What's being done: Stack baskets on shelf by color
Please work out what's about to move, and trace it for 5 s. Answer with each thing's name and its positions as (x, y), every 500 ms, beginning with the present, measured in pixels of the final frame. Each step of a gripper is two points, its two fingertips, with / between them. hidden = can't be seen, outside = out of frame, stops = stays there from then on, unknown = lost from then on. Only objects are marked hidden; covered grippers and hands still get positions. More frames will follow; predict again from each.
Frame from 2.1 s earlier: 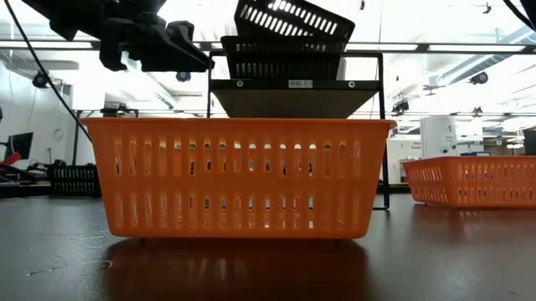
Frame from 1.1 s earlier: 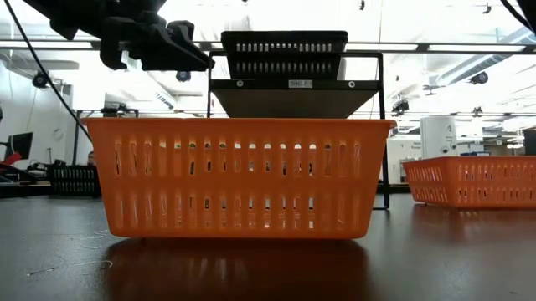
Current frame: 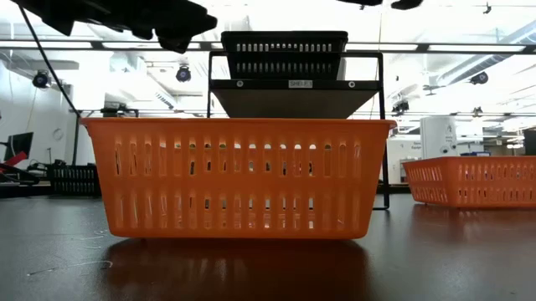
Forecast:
left gripper: (206, 10)/(216, 23) (222, 17)/(230, 28) (225, 22)/(231, 33) (211, 31)/(215, 42) (191, 54)/(195, 57) (181, 95)/(186, 92) (193, 95)/(199, 88) outside outside outside outside
right gripper: (338, 0)/(343, 0) (344, 0)/(350, 2) (338, 0)/(345, 2) (330, 0)/(336, 2) (324, 3)/(328, 2) (324, 6)/(325, 2) (326, 9)/(327, 4) (328, 10)/(329, 5) (330, 10)/(331, 5) (333, 8)/(334, 3) (335, 4)/(337, 0)

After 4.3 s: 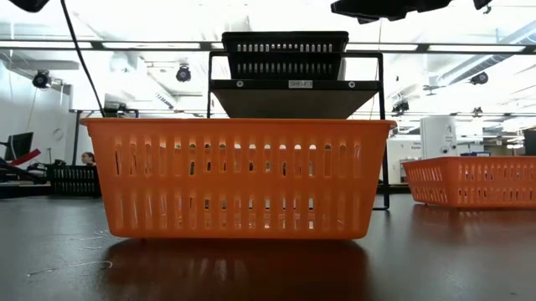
grey bin: hidden hidden hidden hidden hidden hidden hidden (20, 155) (50, 161) (50, 161) (44, 163)

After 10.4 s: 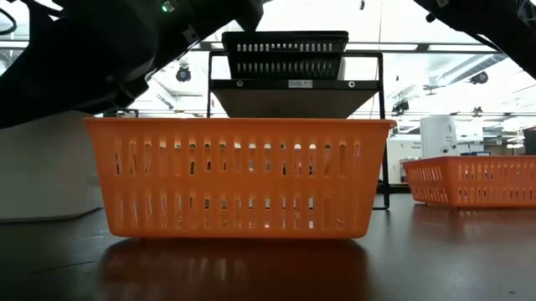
grey bin: (46, 164) (38, 161) (29, 15) (172, 5) (233, 6) (239, 14) (252, 16) (274, 8) (285, 11) (288, 19) (287, 33)
right gripper: (0, 130)/(0, 117) (0, 121)/(0, 115) outside outside outside outside (269, 9)/(273, 6) outside outside (316, 8)/(319, 6) (313, 15)/(317, 13)

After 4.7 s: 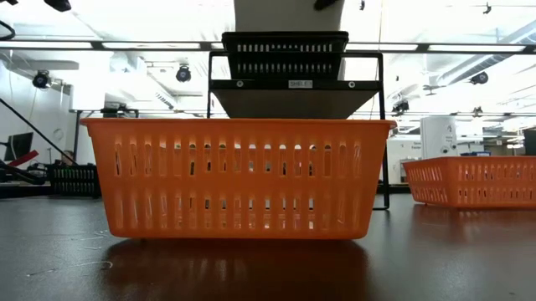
grey bin: (288, 23) (287, 38) (287, 45) (286, 57) stops
left gripper: outside outside outside outside (118, 22)/(120, 26) (137, 43)/(139, 47) (167, 29)/(169, 34) (157, 72)/(162, 73) (138, 129)/(147, 126) (119, 163)/(139, 160) (107, 173)/(124, 170)
right gripper: (316, 8)/(319, 6) (313, 18)/(317, 16) (317, 18)/(321, 16) (333, 14)/(337, 14) (354, 26)/(358, 28) (354, 29)/(358, 32) (354, 20)/(356, 24) (354, 20)/(356, 25) (354, 22)/(357, 27) (355, 25)/(358, 30) (356, 27)/(358, 32)

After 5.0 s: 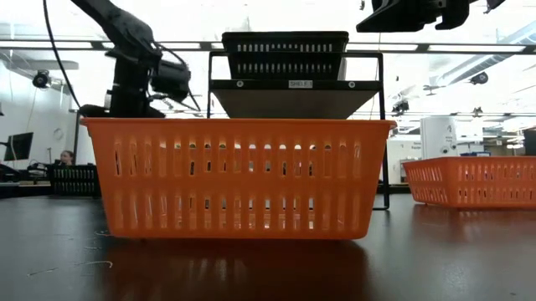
black slotted basket: (87, 181) (86, 179) (119, 124) (155, 65) (192, 12) (233, 2) hidden (300, 7) (297, 23) stops
left gripper: (107, 173)/(125, 170) (109, 176)/(115, 174) outside outside outside outside outside outside (287, 22)/(289, 18) (281, 25)/(283, 21) (281, 24)/(283, 20)
right gripper: (356, 27)/(358, 32) (356, 27)/(358, 32) (356, 27)/(358, 32) (356, 27)/(358, 32) (356, 27)/(358, 32) (356, 27)/(358, 32) (360, 31)/(363, 35) (368, 35)/(371, 39) (371, 40)/(374, 45) stops

